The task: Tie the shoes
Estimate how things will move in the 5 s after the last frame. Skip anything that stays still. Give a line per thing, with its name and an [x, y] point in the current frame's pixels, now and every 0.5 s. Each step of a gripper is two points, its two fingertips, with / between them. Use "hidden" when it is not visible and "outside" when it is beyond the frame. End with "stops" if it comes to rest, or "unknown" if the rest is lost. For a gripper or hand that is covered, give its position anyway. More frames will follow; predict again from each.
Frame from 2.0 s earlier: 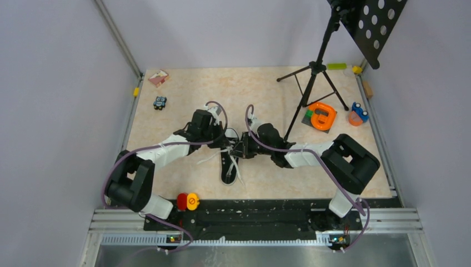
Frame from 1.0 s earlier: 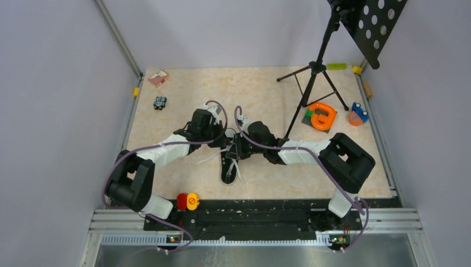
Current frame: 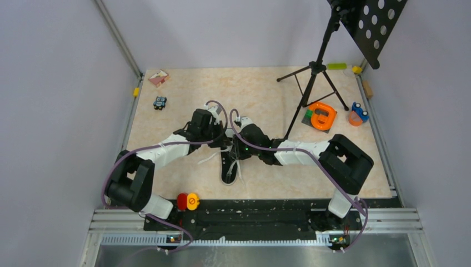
robot's right gripper: [231, 154]/[233, 153] [234, 151]/[237, 151] [234, 150]/[239, 149] [233, 147]/[240, 145] [237, 146]/[238, 146] [238, 145]/[238, 145] [239, 145]/[244, 145] [239, 150]/[244, 149] [238, 151]/[245, 149] [244, 155]/[251, 154] [241, 166]/[248, 165]

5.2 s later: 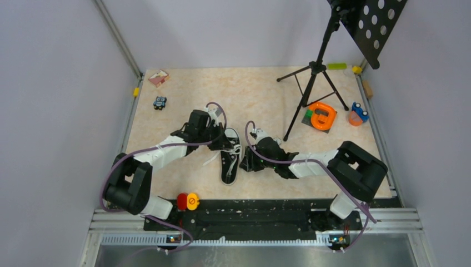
robot's right gripper: [240, 165]/[246, 164] [242, 162]/[242, 162] [239, 162]/[244, 160] [238, 161]/[238, 161] [239, 161]/[239, 161] [239, 158]/[239, 158] [232, 156]/[232, 156] [236, 152]/[236, 152] [237, 150]/[237, 150] stops

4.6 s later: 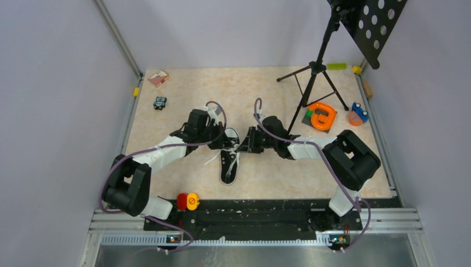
robot's right gripper: [237, 149]/[239, 150] [236, 149]/[241, 150] [242, 148]/[247, 149] [244, 152]/[249, 152] [241, 154]/[245, 152] [242, 156]/[245, 155] [239, 157]/[243, 156] [242, 158]/[242, 158] [236, 145]/[236, 145] [237, 148]/[237, 148] [240, 152]/[240, 152]

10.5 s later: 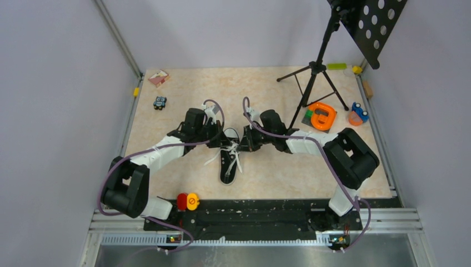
robot's right gripper: [236, 150]/[236, 150] [236, 150]/[238, 149] [237, 151]/[241, 149] [242, 145]/[246, 143] [243, 148]/[247, 146] [238, 149]/[242, 145] [236, 153]/[239, 148] [236, 151]/[237, 150] stops

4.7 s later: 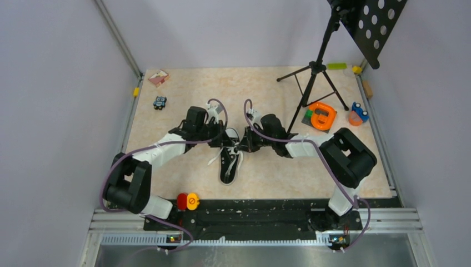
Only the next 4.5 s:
robot's right gripper: [237, 148]/[237, 148] [236, 147]/[236, 147] [241, 147]/[241, 147] [238, 146]/[242, 146] [236, 147]/[241, 147] [239, 148]/[239, 148] [235, 144]/[235, 144] [235, 145]/[238, 146] [234, 145]/[241, 146] [248, 137]/[253, 138]

